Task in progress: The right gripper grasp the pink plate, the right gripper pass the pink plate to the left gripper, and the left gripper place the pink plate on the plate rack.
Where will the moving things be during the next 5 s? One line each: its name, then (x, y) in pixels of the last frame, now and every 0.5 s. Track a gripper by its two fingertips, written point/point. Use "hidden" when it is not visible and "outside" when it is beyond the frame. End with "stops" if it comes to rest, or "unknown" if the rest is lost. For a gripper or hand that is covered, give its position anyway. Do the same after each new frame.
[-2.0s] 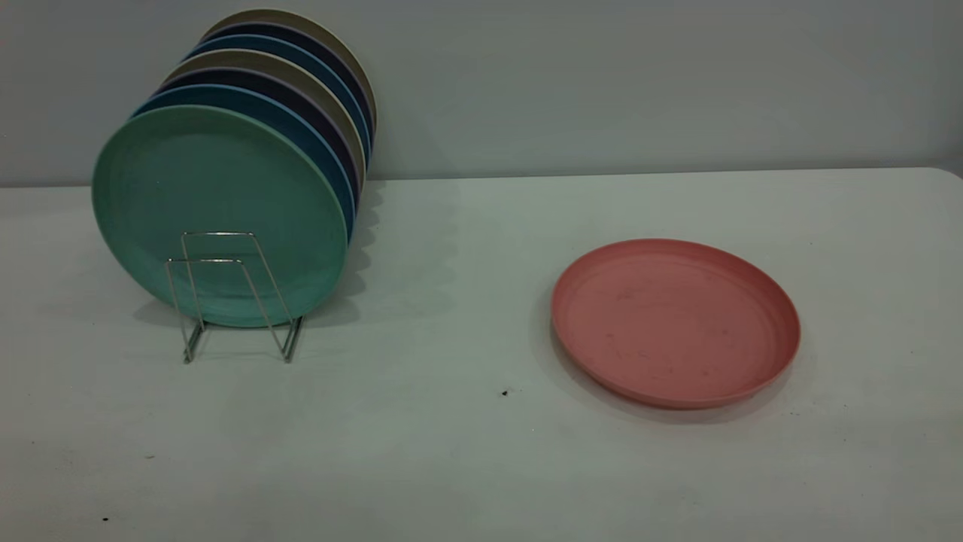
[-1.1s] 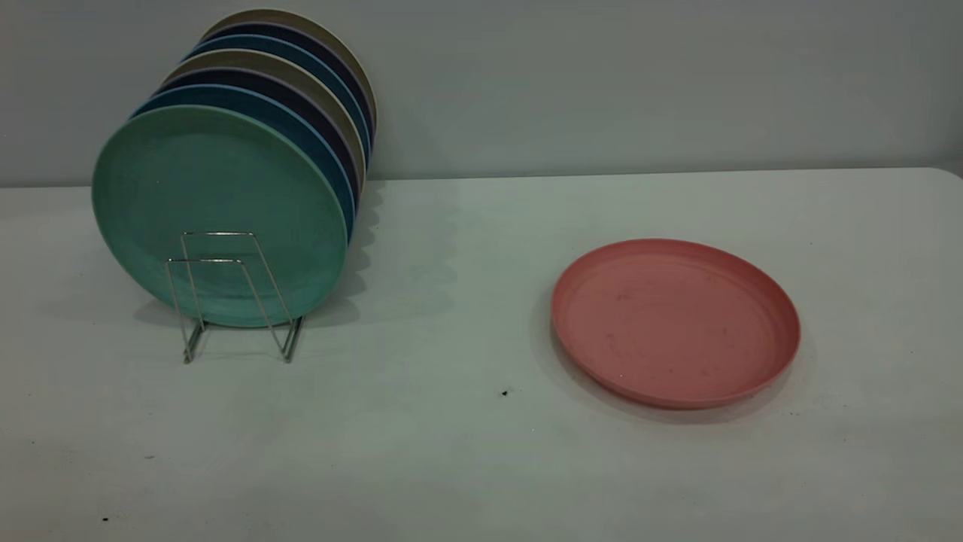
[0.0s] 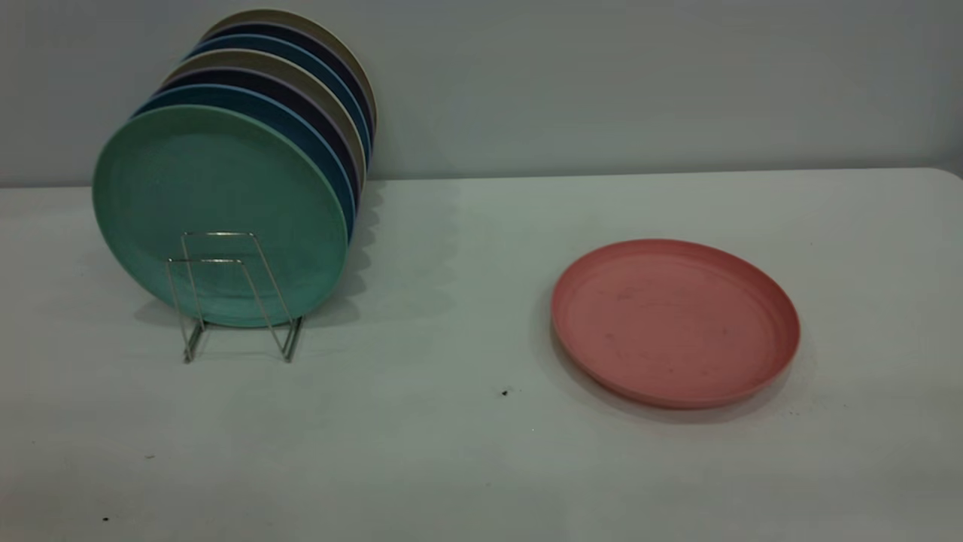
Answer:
pink plate: (676, 322) (676, 322) (676, 322) (676, 322) (658, 308) (636, 291) (615, 274) (568, 253) (527, 232) (490, 211) (424, 183)
robot's left gripper: outside outside outside/(50, 35) (320, 113)/(375, 107) (398, 203)/(452, 203) (404, 189)/(459, 188) (417, 188)/(473, 182) (437, 205)/(493, 195) (447, 216)/(482, 211) (465, 200)/(475, 198) (369, 74)/(374, 82)
robot's right gripper: outside outside (943, 182)/outside (813, 286)/(870, 292) (788, 299)/(831, 316) (746, 334)/(781, 358) (721, 316)/(722, 317) (652, 290)/(653, 291) (635, 278)/(636, 279) (635, 227)/(647, 249) outside

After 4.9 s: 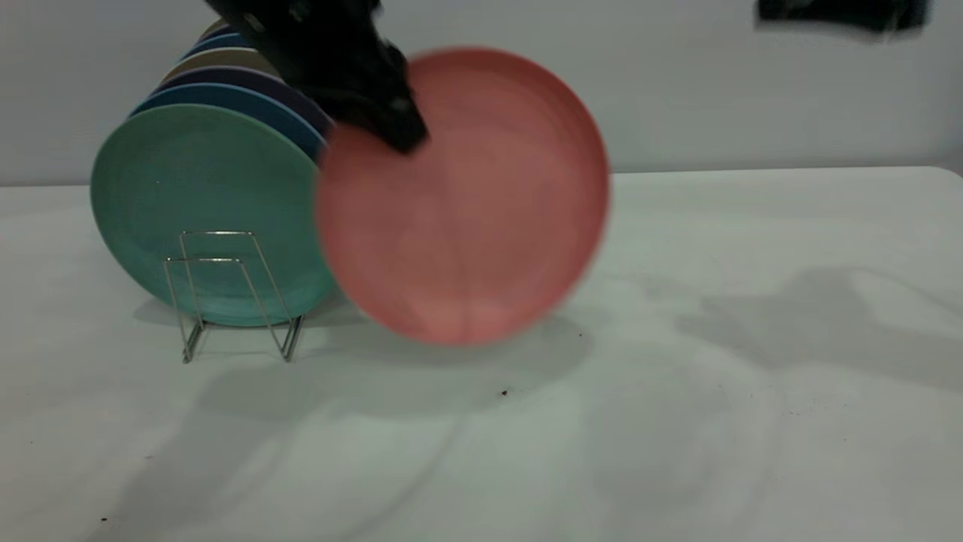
pink plate: (462, 196) (305, 144) (147, 92) (143, 100) (153, 121) (166, 155) (184, 207) (193, 225) (201, 238) stops
robot's left gripper: (412, 133)/(419, 138) outside outside outside/(112, 2) (140, 34)/(138, 46) (154, 70)/(152, 80) (163, 84)/(157, 112) (144, 40)/(142, 83) outside outside outside
robot's right gripper: outside/(753, 4) outside outside outside outside outside outside outside outside outside outside

